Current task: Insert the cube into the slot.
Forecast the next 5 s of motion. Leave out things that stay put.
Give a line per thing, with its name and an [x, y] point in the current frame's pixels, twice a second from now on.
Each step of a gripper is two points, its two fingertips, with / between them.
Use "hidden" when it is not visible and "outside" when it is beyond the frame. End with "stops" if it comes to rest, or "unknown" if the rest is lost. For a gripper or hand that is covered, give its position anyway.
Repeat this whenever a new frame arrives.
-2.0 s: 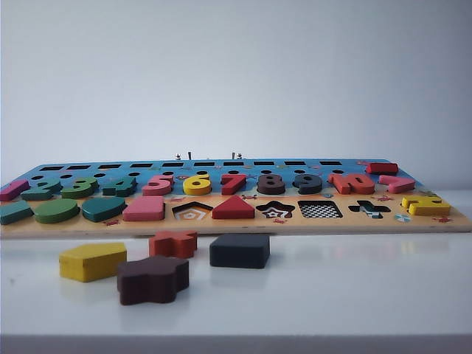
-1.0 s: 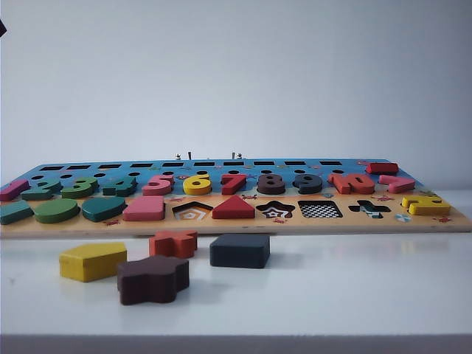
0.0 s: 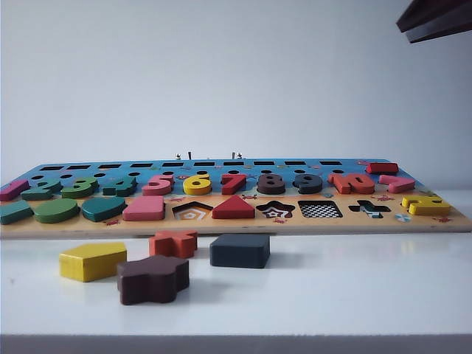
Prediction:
dark blue square block: [240, 251] [240, 251] [240, 251] [240, 251] [240, 251] [240, 251] [240, 251] [240, 251] [240, 251] [238, 251] [245, 206]
robot's right gripper: [388, 28]/[399, 42] [316, 106]/[340, 130] [253, 183]/[279, 169] [230, 232]/[255, 211] [233, 252]/[258, 229] [223, 248]/[246, 232] [222, 252]/[246, 235] [223, 264]/[246, 245] [225, 270]/[246, 250] [226, 270]/[242, 256] [225, 221]/[238, 211]

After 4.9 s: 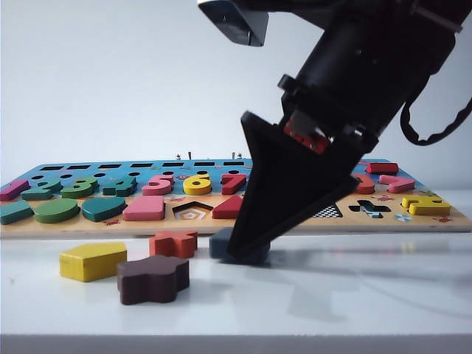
dark blue square block: [240, 246] [260, 111] [309, 110] [348, 116] [322, 134] [319, 162] [323, 176] [322, 182] [324, 186] [321, 190] [322, 192]
robot's right gripper: [230, 263]/[244, 250] [253, 125]/[262, 118] [329, 120]/[327, 106] [348, 129]/[346, 117] [316, 147]/[313, 135] [318, 176]/[312, 162] [325, 192]/[317, 176] [320, 198]/[313, 181] [325, 202]/[318, 186] [322, 206]/[316, 190] [322, 208]/[316, 191]

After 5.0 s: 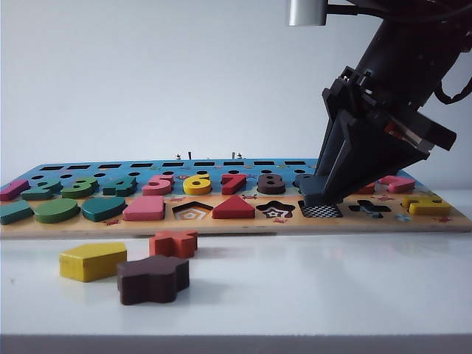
dark blue square block: [322, 192] [322, 199] [322, 204] stops
robot's right gripper: [322, 208]/[316, 191] [322, 213]/[315, 195] [322, 214]/[314, 195] [321, 212]/[314, 193] [321, 211]/[314, 192] [311, 203]/[307, 185] [289, 118]/[298, 108] [294, 25]/[310, 25] outside [452, 6]/outside outside

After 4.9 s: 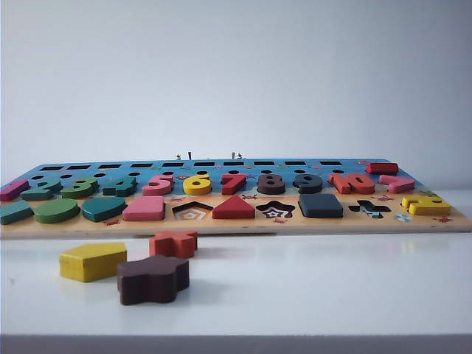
robot's left gripper: outside outside outside [17, 1]/[17, 1] outside outside outside outside outside outside outside

